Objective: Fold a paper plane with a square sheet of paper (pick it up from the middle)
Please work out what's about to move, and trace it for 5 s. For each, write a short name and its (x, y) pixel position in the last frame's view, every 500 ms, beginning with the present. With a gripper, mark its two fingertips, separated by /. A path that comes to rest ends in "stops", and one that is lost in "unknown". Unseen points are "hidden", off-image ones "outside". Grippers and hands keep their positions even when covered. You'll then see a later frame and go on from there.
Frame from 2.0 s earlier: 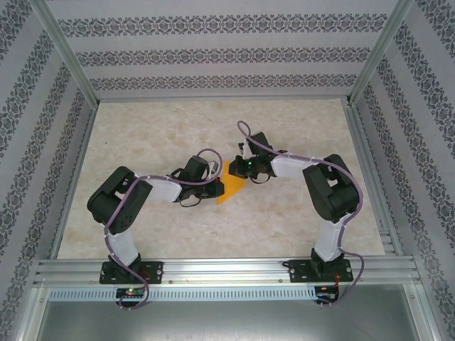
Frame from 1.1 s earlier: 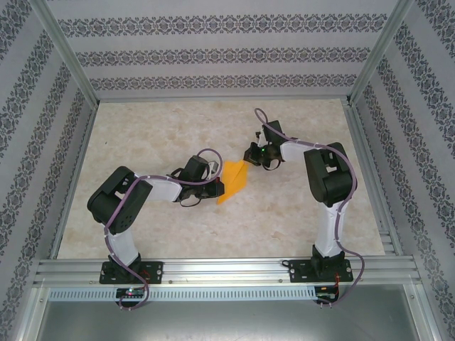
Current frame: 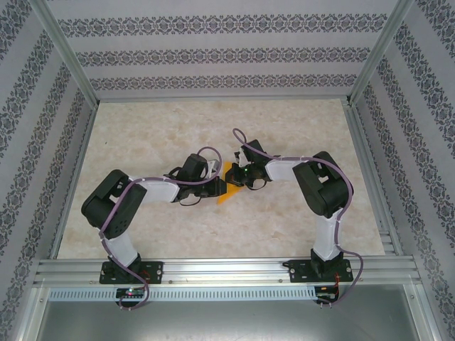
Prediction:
robot's left gripper: (225, 190)/(227, 190) (225, 195)/(227, 195) (223, 199)/(225, 199) (219, 208)/(219, 208) (224, 191)/(225, 191) (223, 197)/(223, 197) (223, 197)/(223, 197) (222, 198)/(223, 198) (222, 197)/(224, 197) (207, 181)/(223, 178) (191, 183)/(213, 177)
robot's right gripper: (225, 182)/(225, 182) (225, 183)/(225, 183) (225, 183)/(225, 183) (225, 183)/(225, 183) (224, 182)/(224, 183) (224, 182)/(225, 182) (221, 188)/(221, 188) (235, 168)/(235, 168) (245, 158)/(246, 158) (238, 175)/(246, 181) (228, 178)/(234, 181)

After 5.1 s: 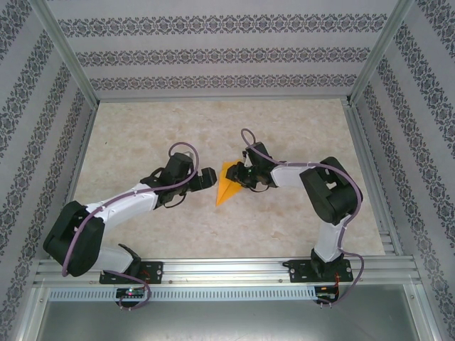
folded orange paper: (230, 180) (230, 178) (224, 171) (222, 167) (217, 163) (206, 159) (204, 167) (203, 174) (207, 178) (216, 180) (222, 180)
robot's left gripper: (191, 183)/(212, 177) (193, 186)/(210, 176) (210, 181)/(220, 172) (214, 174)/(217, 170) (216, 170)/(216, 170) (197, 165)/(198, 165) (195, 177)/(199, 177) (204, 172)/(219, 170) (160, 174)/(180, 165) (155, 176)/(175, 167) (161, 179)/(181, 171)
robot's right gripper: (226, 177)/(232, 180) (226, 175)/(227, 175) (220, 161)/(220, 161) (220, 162)/(221, 163) (222, 160)/(226, 166) (249, 162)/(263, 169) (267, 173)/(283, 182) (255, 179)/(268, 185) (192, 181)/(200, 182) (195, 191)/(203, 192) (221, 194)/(231, 192)

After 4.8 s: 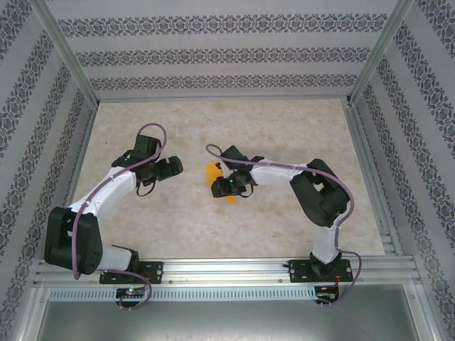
robot's left gripper: (157, 177)/(178, 169) (168, 182)/(187, 173) (184, 183)/(201, 173) (203, 190)/(217, 181) (209, 194)/(220, 187) (212, 192)/(222, 185) (214, 190)/(223, 183) (218, 187)/(223, 184) stops
robot's right gripper: (214, 195)/(223, 194) (222, 185)/(232, 187) (221, 185)/(229, 189) (224, 185)/(230, 189) (228, 184)/(232, 189) (229, 185)/(233, 189) (229, 185)/(233, 189) (228, 185)/(232, 189) (232, 183)/(242, 184) (229, 195)/(239, 186) (227, 198)/(235, 189)

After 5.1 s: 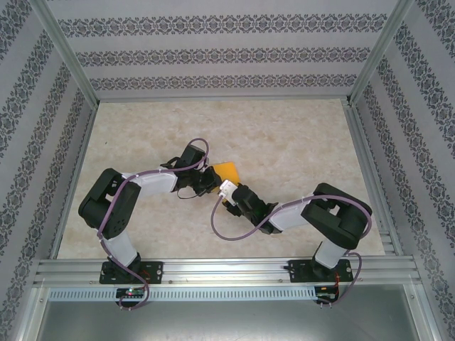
robot's left gripper: (221, 186)/(222, 185) (220, 186)/(221, 185) (208, 176)/(216, 170) (202, 175)/(211, 168) (205, 182)/(213, 176) (215, 183)/(221, 179) (218, 186)/(224, 183) stops
robot's right gripper: (226, 197)/(233, 189) (226, 192)/(230, 188) (229, 188)/(229, 188) (227, 190)/(227, 190) (225, 189)/(225, 189) (226, 189)/(226, 189) (228, 190)/(228, 190) stops

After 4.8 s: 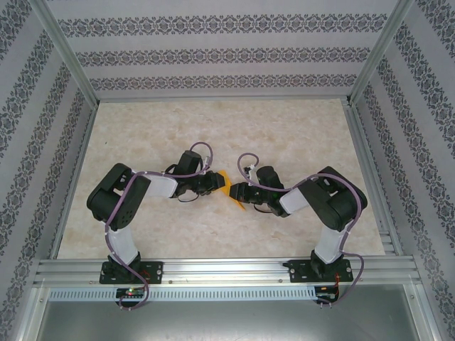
robot's right gripper: (227, 192)/(229, 192) (230, 194)/(233, 194) (232, 198)/(234, 198) (232, 198)/(233, 198) (232, 197)/(232, 197) (232, 197)/(233, 198) (232, 200)/(234, 201) (235, 205)/(235, 205) stops

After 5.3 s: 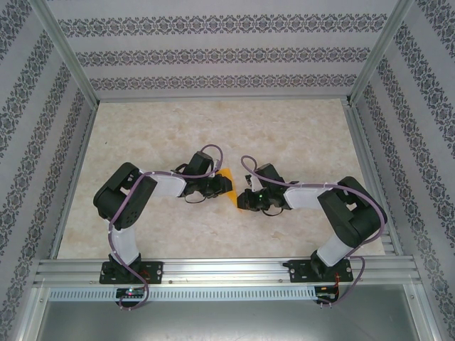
robot's left gripper: (228, 191)/(232, 189) (228, 191)/(232, 189) (228, 191)/(231, 189) (227, 191)/(231, 190) (227, 192)/(231, 190) (227, 192)/(231, 190) (227, 192)/(231, 190) (229, 193)/(233, 192) (230, 195)/(234, 194) (228, 193)/(232, 193) (220, 182)/(224, 182)

